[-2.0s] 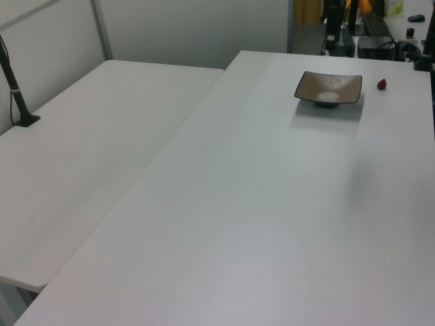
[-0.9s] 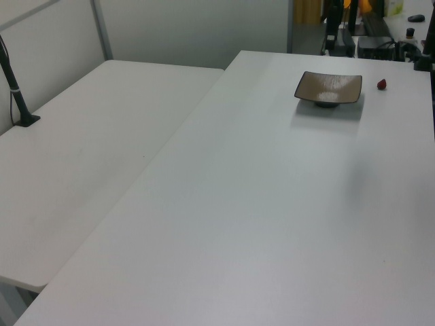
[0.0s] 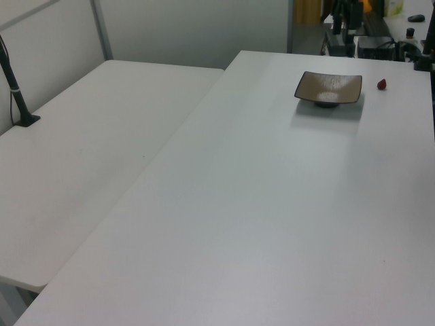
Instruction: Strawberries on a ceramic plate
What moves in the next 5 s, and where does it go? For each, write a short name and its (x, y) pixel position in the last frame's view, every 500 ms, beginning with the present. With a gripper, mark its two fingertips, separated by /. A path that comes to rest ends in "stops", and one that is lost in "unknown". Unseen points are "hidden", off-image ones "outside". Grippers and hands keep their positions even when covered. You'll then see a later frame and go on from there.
gripper: (336, 36)/(347, 45) (347, 36)/(358, 45) (356, 46)/(369, 54) (367, 57)/(380, 67) (371, 65)/(387, 74) (371, 69)/(390, 78) (374, 75)/(394, 83) (376, 81)/(393, 88) (382, 81)/(397, 87) (378, 80)/(393, 87) (380, 82)/(391, 87)

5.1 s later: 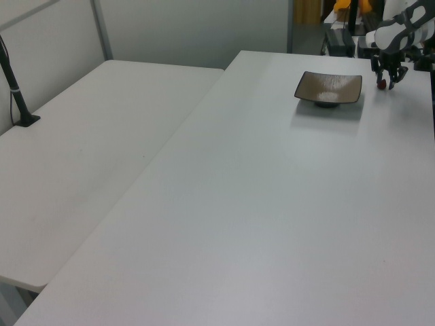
red strawberry: (382, 84) (382, 85) (383, 75) (379, 57) (355, 56) (333, 70) (328, 85) (328, 93) stops
gripper: (380, 82)/(391, 88) (379, 85)/(387, 89) (380, 83)/(387, 86) (381, 58)/(387, 61) (356, 58)/(359, 61) (335, 70)/(335, 74) (328, 86)/(328, 90) (330, 94)/(330, 98) (331, 89)/(332, 100) (331, 67)/(333, 80) (353, 36)/(356, 44)

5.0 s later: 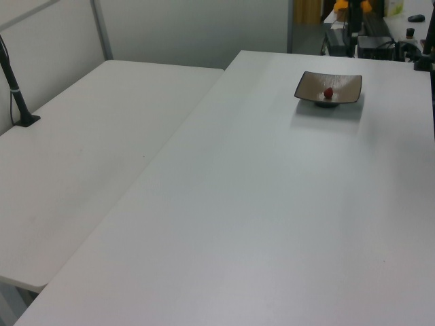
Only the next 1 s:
gripper: (352, 37)/(354, 45) (352, 29)/(350, 37) (337, 40)/(335, 50)

